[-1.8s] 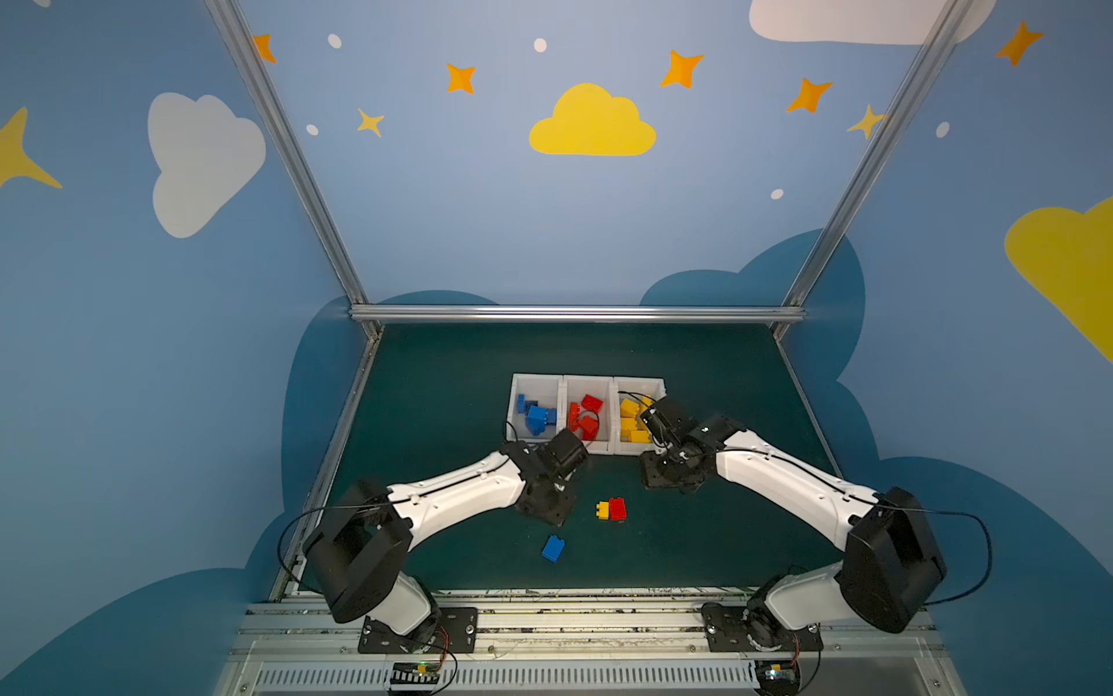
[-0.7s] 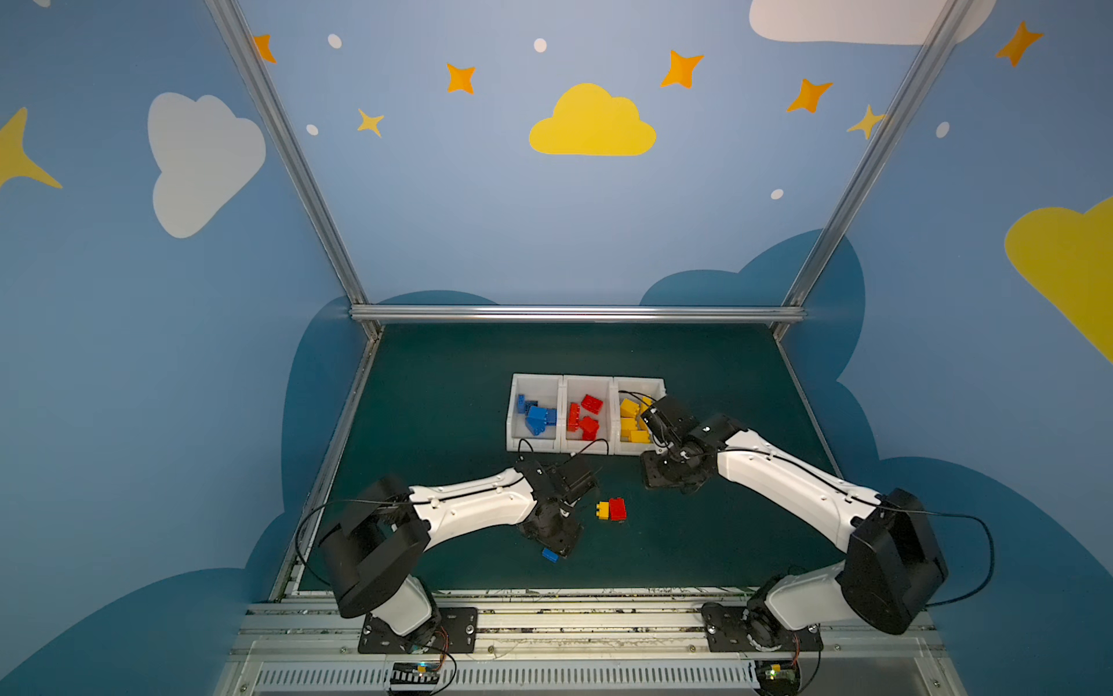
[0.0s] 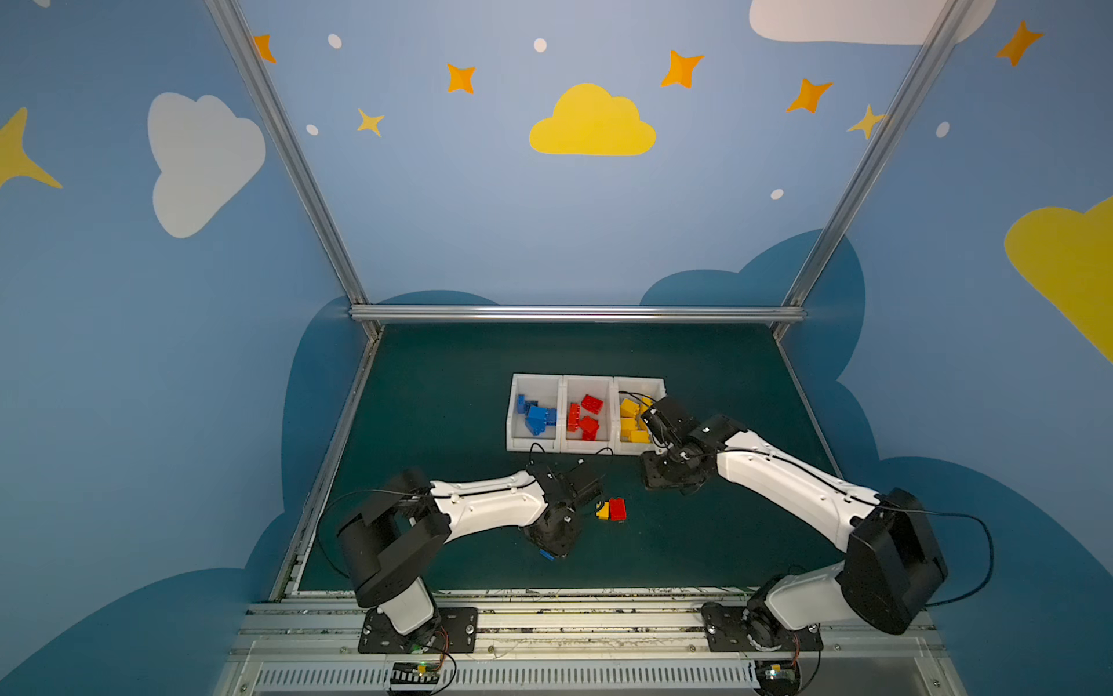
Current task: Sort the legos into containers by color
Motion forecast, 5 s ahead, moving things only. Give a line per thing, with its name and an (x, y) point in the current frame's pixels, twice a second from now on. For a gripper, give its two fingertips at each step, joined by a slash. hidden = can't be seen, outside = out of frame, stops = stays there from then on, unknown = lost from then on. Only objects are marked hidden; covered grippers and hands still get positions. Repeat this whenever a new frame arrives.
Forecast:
blue lego brick: (551, 548) hidden hidden (548, 402) stops
left gripper: (546, 543)/(560, 552) (545, 438)/(558, 445) (538, 384)/(550, 388) (534, 383)/(556, 388) (530, 386)/(553, 391) (519, 384)/(542, 390) (511, 390)/(533, 397) (508, 397)/(530, 404) stops
right gripper: (652, 466)/(670, 454) (653, 466)/(671, 454) (656, 463)/(674, 450) (657, 461)/(675, 449) (657, 465)/(675, 452) (629, 498)/(646, 485) (614, 515)/(631, 501) (611, 513)/(625, 501) (618, 506)/(630, 495) (621, 501)/(633, 491) (617, 496)/(630, 485)

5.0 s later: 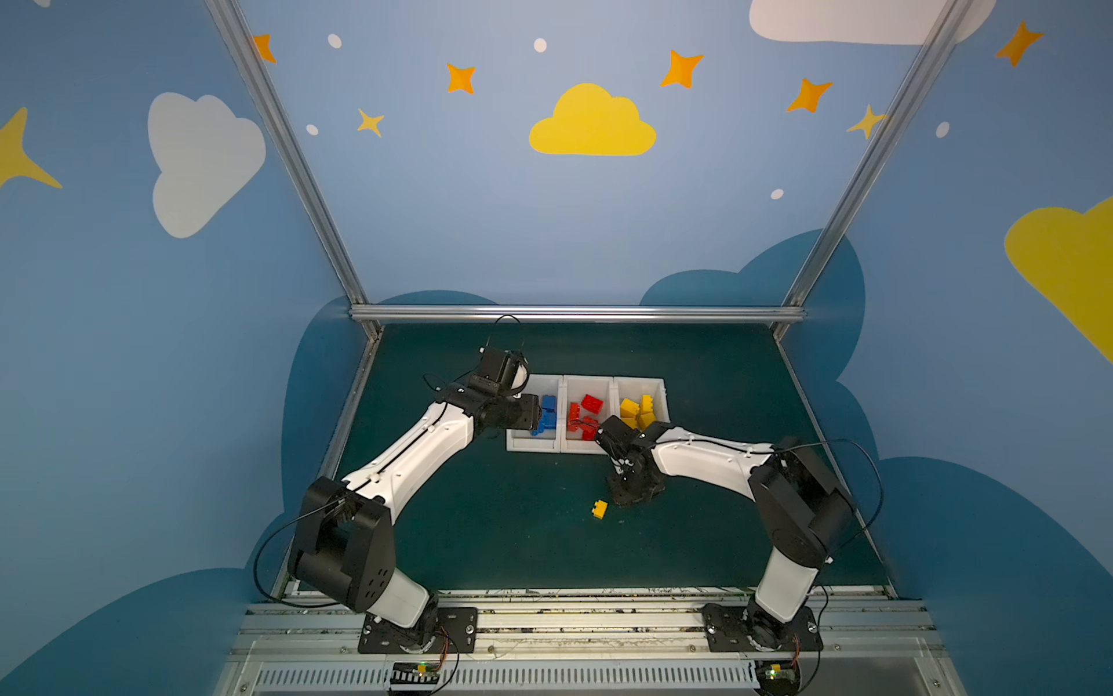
left gripper: (508, 400)/(530, 407) (500, 409)/(523, 418) (492, 424)/(513, 434) (492, 432)/(513, 443) (501, 438)/(522, 448) (536, 461)/(555, 472) (570, 486)/(589, 496) (591, 502)/(609, 512) (595, 505)/(605, 512) (599, 499)/(609, 506) (618, 461)/(627, 467)
right gripper: (617, 496)/(630, 485) (604, 455)/(616, 446) (588, 423)/(601, 415) (583, 411)/(598, 400) (590, 401)/(607, 389) (634, 407)/(652, 395) (674, 422)/(694, 411) (696, 432)/(717, 423) (697, 432)/(717, 423) (702, 432)/(723, 423) (712, 430)/(733, 422)

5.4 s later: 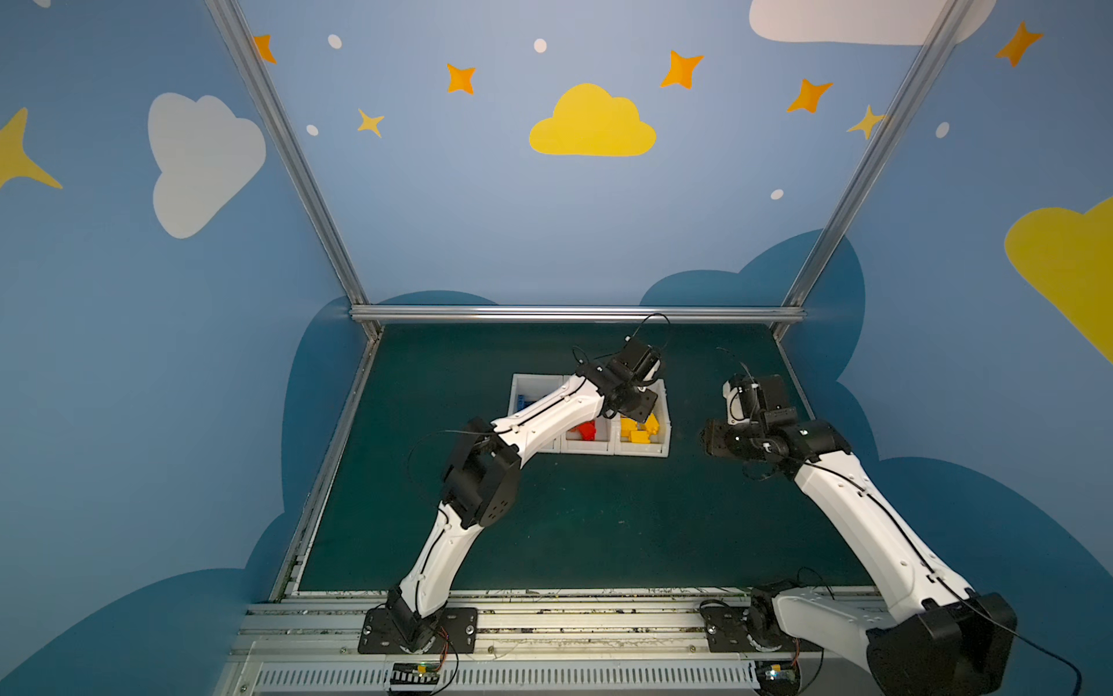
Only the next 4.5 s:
left gripper: (638, 398)/(647, 404) (625, 387)/(638, 394) (619, 383)/(638, 391) (580, 367)/(599, 376) (491, 390)/(512, 395) (411, 432)/(434, 433) (415, 420)/(438, 421) stops

